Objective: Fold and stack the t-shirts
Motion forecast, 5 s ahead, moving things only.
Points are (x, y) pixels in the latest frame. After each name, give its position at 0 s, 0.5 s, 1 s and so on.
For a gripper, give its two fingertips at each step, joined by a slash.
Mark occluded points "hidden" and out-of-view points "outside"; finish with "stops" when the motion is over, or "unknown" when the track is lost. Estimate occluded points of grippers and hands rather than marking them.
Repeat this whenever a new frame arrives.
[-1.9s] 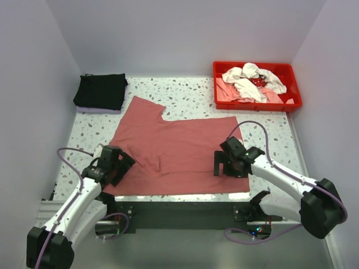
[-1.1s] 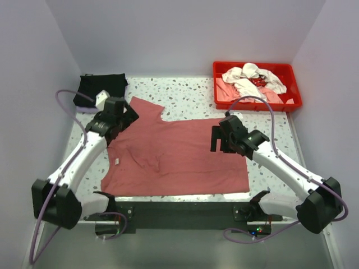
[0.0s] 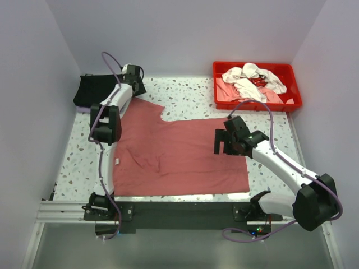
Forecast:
dusty red t-shirt: (174, 152) (174, 152) (174, 152) (174, 153) (174, 154) (174, 154) (175, 154) (176, 155) (176, 161) (177, 164) (177, 165)
robot's left gripper: (130, 96)/(141, 92) (132, 97)/(136, 96) (133, 97)/(134, 97) (135, 100)/(135, 100) (136, 105)/(136, 105) (135, 105)/(135, 105) (134, 108)/(134, 108) (131, 111)/(131, 111) (123, 125)/(123, 125) (115, 140)/(115, 140) (109, 150)/(109, 149)
robot's right gripper: (216, 151)/(235, 152) (216, 151)/(236, 152) (218, 142)/(238, 144) (219, 115)/(237, 119) (221, 114)/(237, 119) (223, 116)/(235, 119) (232, 118)/(234, 119) (233, 118)/(233, 118) (236, 119)/(236, 119) (240, 123)/(240, 124) (242, 134)/(242, 134)

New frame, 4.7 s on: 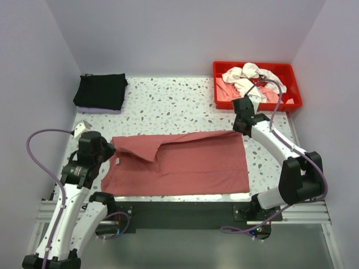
dusty red t-shirt: (177, 165) (177, 166) (177, 167) (177, 167) (179, 163) (182, 156) (183, 149) (184, 142) (184, 138) stops
robot's left gripper: (112, 146)/(112, 146) (108, 154)/(108, 154) (105, 168)/(110, 163) (113, 164)/(128, 150) (130, 160)/(143, 149) (151, 119)/(164, 110) (178, 101)/(192, 94) (185, 94)/(198, 88) (172, 86)/(186, 79) (155, 94)/(172, 89) (146, 175)/(162, 172)
robot's right gripper: (241, 128)/(242, 128) (242, 140)/(242, 140) (241, 150)/(247, 151) (224, 148)/(242, 150) (206, 151)/(223, 152) (200, 169)/(217, 165) (183, 198)/(196, 189) (182, 181)/(197, 172) (186, 174)/(203, 168) (196, 168)/(215, 165) (204, 168)/(223, 169)

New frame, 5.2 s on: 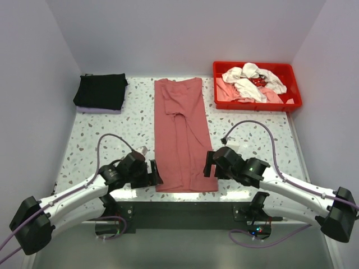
dusty red t-shirt: (183, 137) (183, 137) (183, 137) (183, 137) (183, 137) (182, 140) (181, 136) (181, 126) (181, 120) stops
robot's left gripper: (147, 185)/(162, 182) (155, 189)/(160, 188) (158, 189)/(158, 189) (156, 189)/(157, 189) (156, 189)/(157, 189) (155, 192)/(156, 192) (158, 185)/(158, 185) (159, 149)/(159, 149) (157, 124)/(157, 124) (160, 120)/(160, 120) (152, 116)/(167, 112)
robot's right gripper: (204, 171)/(223, 172) (204, 173)/(223, 175) (204, 179)/(222, 181) (206, 186)/(217, 187) (210, 189)/(212, 190) (209, 193)/(209, 193) (205, 184)/(205, 184) (202, 149)/(202, 149) (201, 126)/(201, 126) (200, 120)/(200, 120) (193, 112)/(207, 116)

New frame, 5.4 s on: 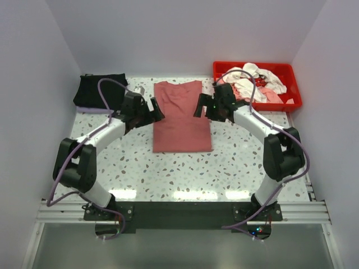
dusty red t-shirt: (181, 118) (181, 118) (181, 118) (181, 118) (181, 118) (182, 127) (184, 143) (182, 142) (177, 147) stops
robot's left gripper: (148, 122)/(164, 117) (145, 150)/(160, 145) (152, 151)/(157, 149) (155, 151)/(155, 151) (155, 151)/(155, 151) (155, 156)/(155, 156) (151, 179)/(151, 179) (145, 159)/(145, 159) (135, 158)/(135, 158) (134, 147)/(134, 147) (139, 129)/(139, 129)
robot's right gripper: (195, 115)/(211, 118) (203, 143)/(220, 146) (203, 147)/(218, 151) (206, 151)/(215, 154) (206, 149)/(209, 150) (209, 155)/(209, 155) (213, 182)/(213, 182) (211, 166)/(211, 166) (205, 168)/(205, 168) (204, 156)/(204, 156) (206, 150)/(206, 150)

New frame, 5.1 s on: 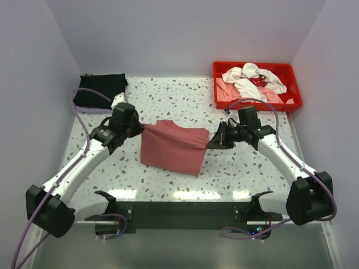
dusty red t-shirt: (174, 147) (175, 144) (177, 144) (177, 144) (177, 144) (177, 141) (177, 140) (177, 140) (178, 140) (178, 137) (169, 130)
robot's left gripper: (141, 126)/(142, 126) (148, 118)/(148, 118) (147, 117)/(157, 113) (151, 121)/(167, 115) (155, 126)/(171, 121) (147, 127)/(163, 121) (139, 125)/(156, 119) (141, 140)/(157, 135) (149, 143)/(157, 140) (159, 136)/(159, 136) (146, 123)/(146, 123)
robot's right gripper: (207, 147)/(207, 147) (208, 135)/(208, 135) (205, 129)/(210, 131) (199, 128)/(211, 132) (191, 132)/(205, 136) (189, 125)/(202, 128) (194, 119)/(208, 119) (211, 133)/(228, 133) (216, 136)/(234, 136) stops

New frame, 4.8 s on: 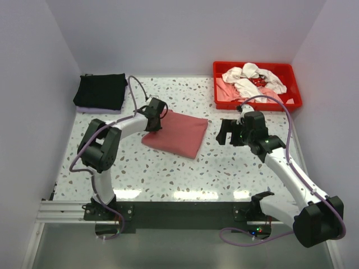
dusty red t-shirt: (176, 133) (157, 121) (138, 104) (128, 92) (125, 87) (121, 78) (116, 71) (109, 75) (104, 84) (104, 87) (104, 87)
robot's left gripper: (153, 128)/(154, 128) (133, 111)/(134, 111) (116, 86)/(117, 86) (108, 73)/(109, 73) (109, 66)/(110, 66) (107, 57)/(108, 57) (103, 51)/(103, 51) (89, 64)/(90, 64) (81, 75)/(81, 75) (68, 81)/(85, 74) (71, 73)/(88, 64)
robot's right gripper: (217, 138)/(235, 138) (218, 138)/(236, 138) (219, 138)/(238, 138) (220, 140)/(238, 140) (220, 140)/(238, 141) (220, 140)/(238, 141) (220, 140)/(238, 141) (220, 140)/(238, 141) stops

